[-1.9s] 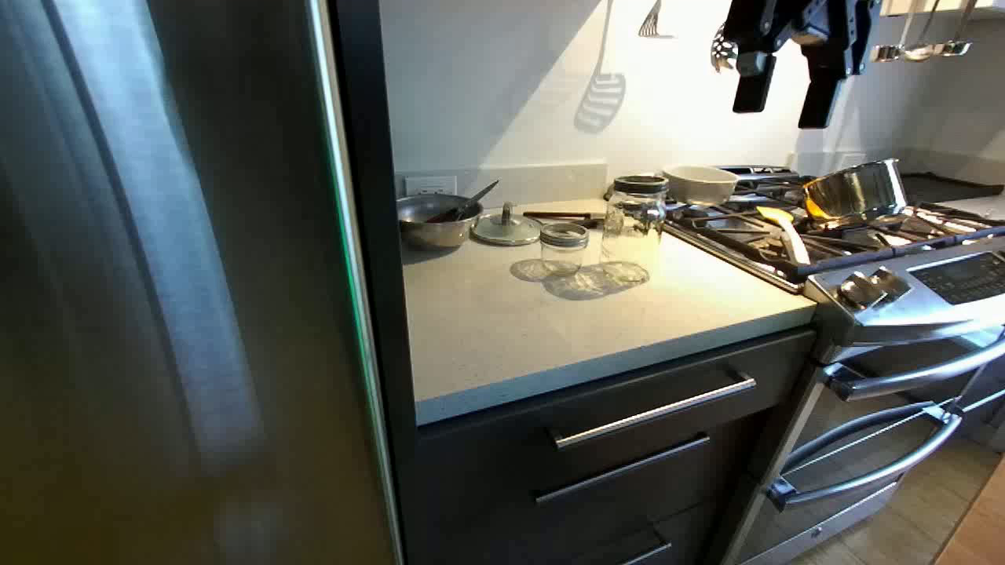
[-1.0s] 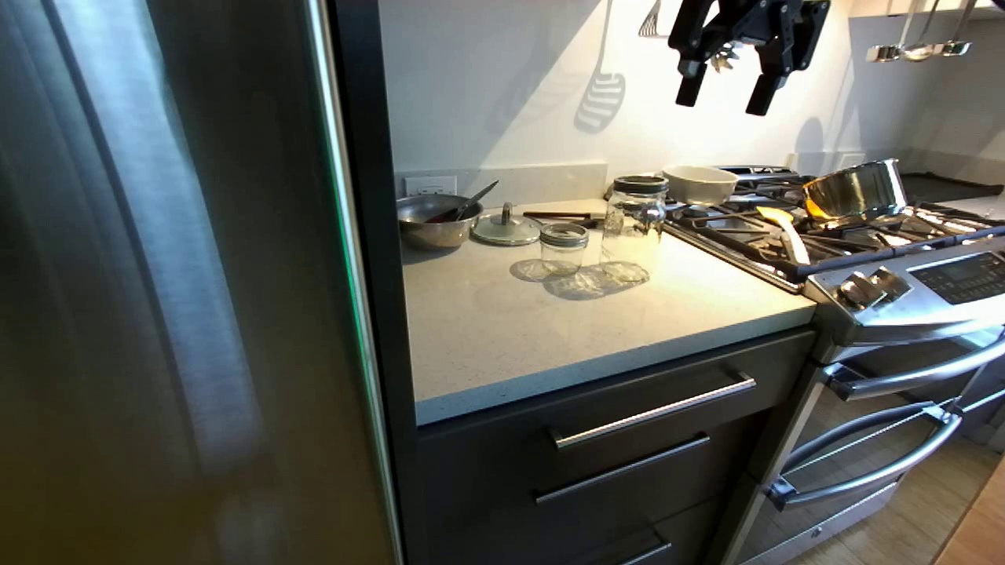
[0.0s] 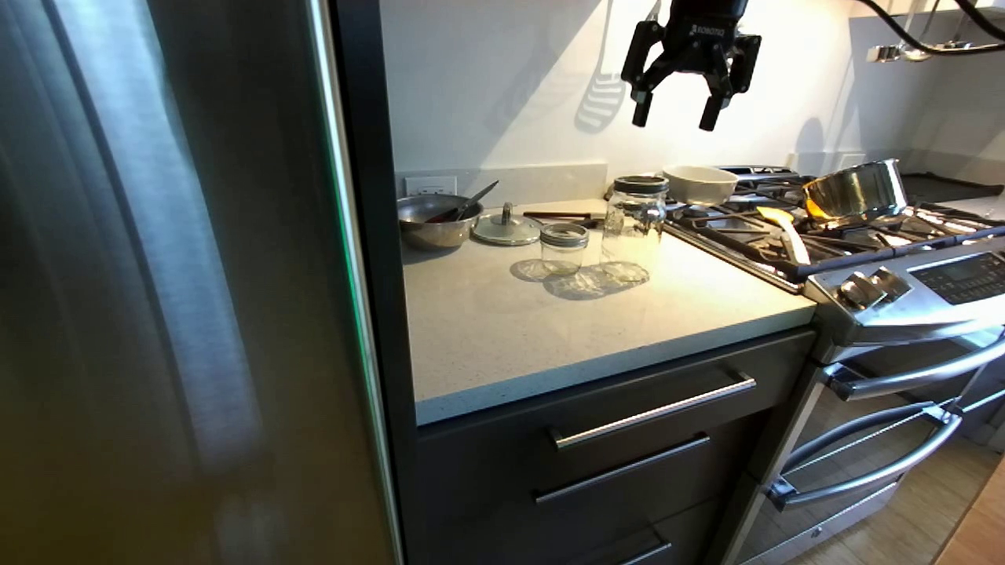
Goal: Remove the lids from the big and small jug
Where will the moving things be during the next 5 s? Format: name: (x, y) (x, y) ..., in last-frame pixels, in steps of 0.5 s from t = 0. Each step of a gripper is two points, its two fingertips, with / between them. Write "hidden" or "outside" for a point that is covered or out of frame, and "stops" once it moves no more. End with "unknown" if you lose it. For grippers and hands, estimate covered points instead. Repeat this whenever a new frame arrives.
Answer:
gripper: (703, 130)/(641, 127) (733, 126)/(668, 127) (760, 124)/(691, 125) (770, 131)/(703, 133) (751, 153)/(690, 154) (724, 164)/(669, 162) (703, 172)/(654, 169) (681, 180)/(652, 177) (678, 180)/(641, 176) (665, 187)/(657, 187) (663, 187)/(658, 187)

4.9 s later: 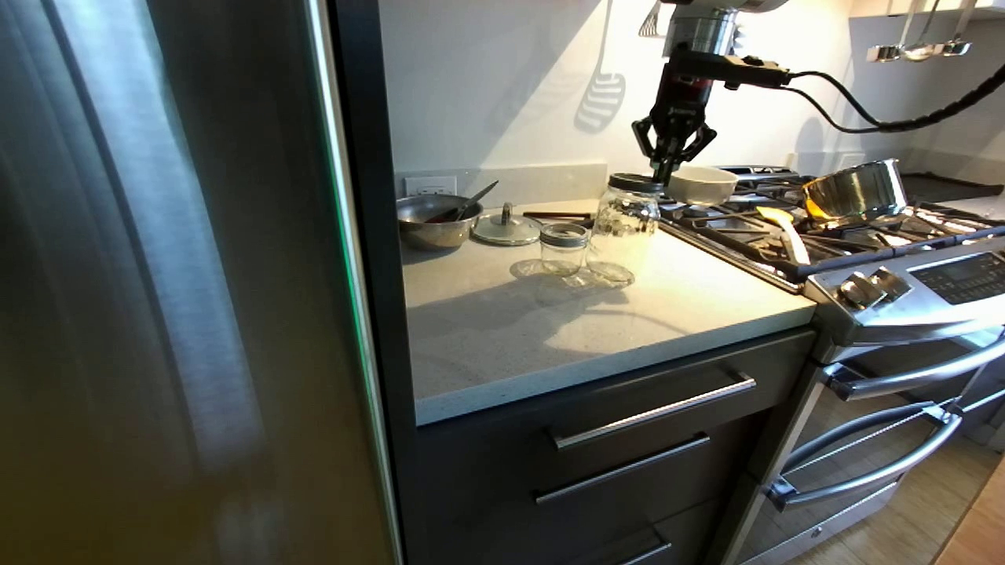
large dark ring lid: (636, 182) (634, 184) (643, 180) (651, 176) (668, 175) (705, 186) (727, 205) (749, 223) (755, 247) (737, 265) (718, 275)
gripper: (663, 187)/(658, 187) (662, 186)/(654, 185) (659, 182)/(654, 181) (663, 177)/(658, 177) (695, 180)/(690, 181) (737, 189)/(731, 190) (756, 203)/(751, 204) (776, 220)/(770, 221) (779, 250)/(774, 251) (757, 272)/(752, 273) (739, 281)/(734, 282)

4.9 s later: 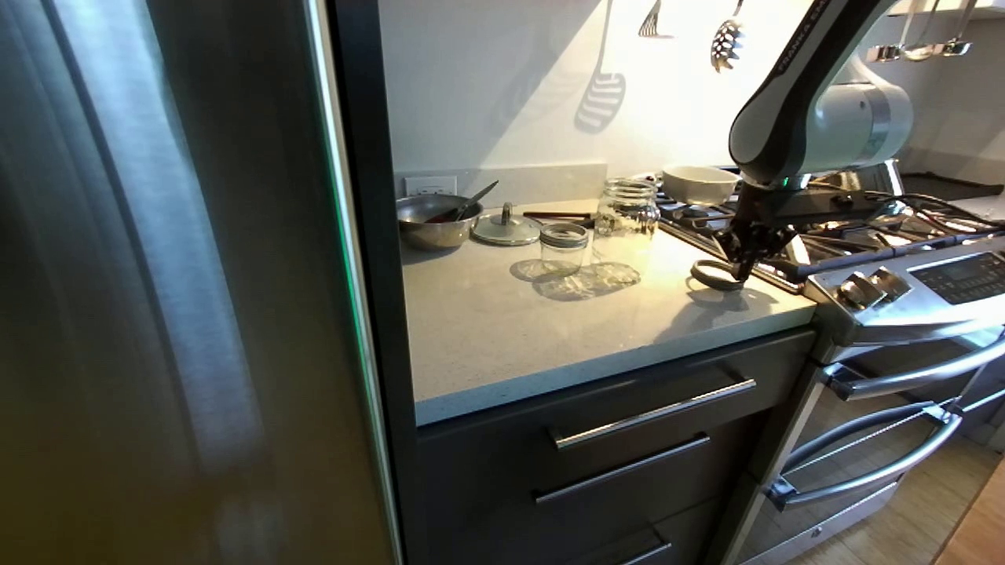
gripper: (740, 279)/(735, 280) (745, 274)/(725, 276) (764, 222)/(718, 231) (744, 147)/(694, 156) (720, 120)/(670, 129) (707, 116)/(660, 125) (637, 132)/(597, 137) (606, 160)/(571, 165) (593, 177)/(559, 181) (590, 177)/(554, 182) (572, 188)/(534, 194)

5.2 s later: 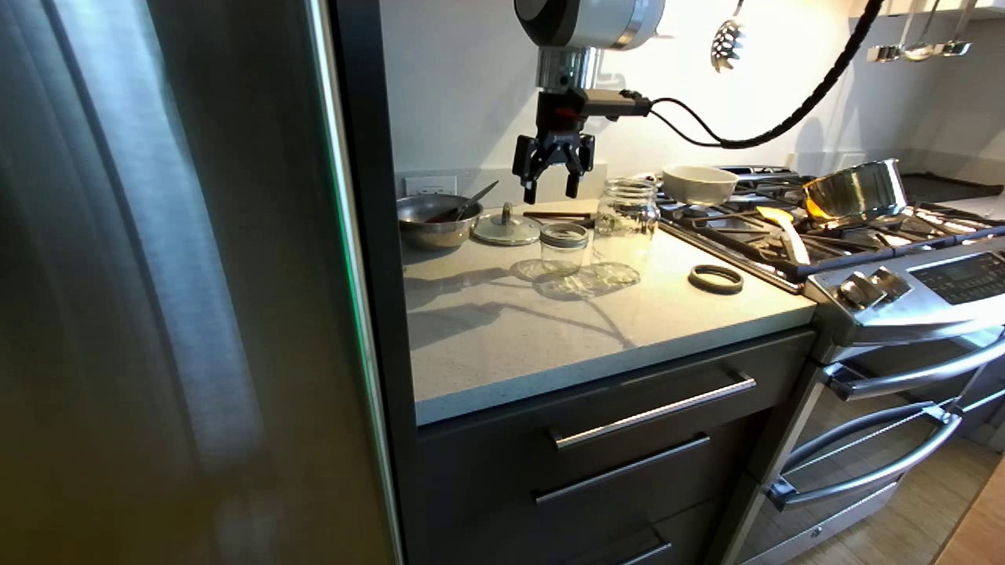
small silver ring lid: (564, 235) (564, 235) (564, 235) (564, 235) (564, 235) (562, 241) (560, 246) (548, 253) (526, 260) (510, 266) (508, 268)
gripper: (570, 197)/(532, 203) (569, 213)/(532, 220) (562, 227)/(541, 231) (563, 232)/(539, 237) (558, 234)/(544, 238) (552, 236)/(548, 236) (551, 236)/(548, 237) (553, 233)/(544, 234) (564, 210)/(536, 218) (568, 207)/(535, 218) (552, 204)/(517, 214)

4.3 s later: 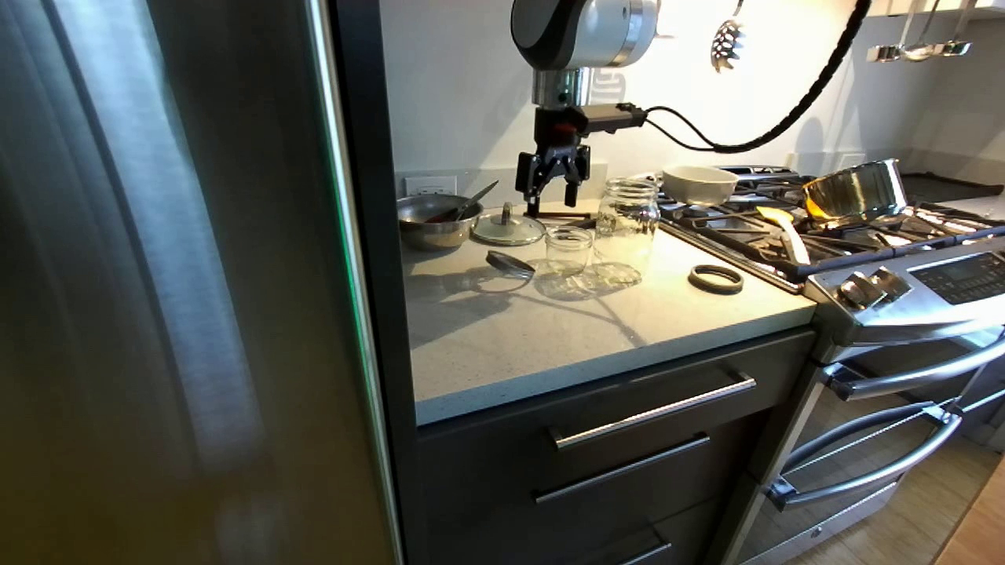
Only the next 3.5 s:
gripper: (569, 206)/(535, 217) (560, 206)/(526, 216) (535, 192)/(497, 200) (545, 135)/(501, 140) (596, 90)/(549, 98) (683, 59)/(626, 67) (741, 42)/(678, 50) unknown

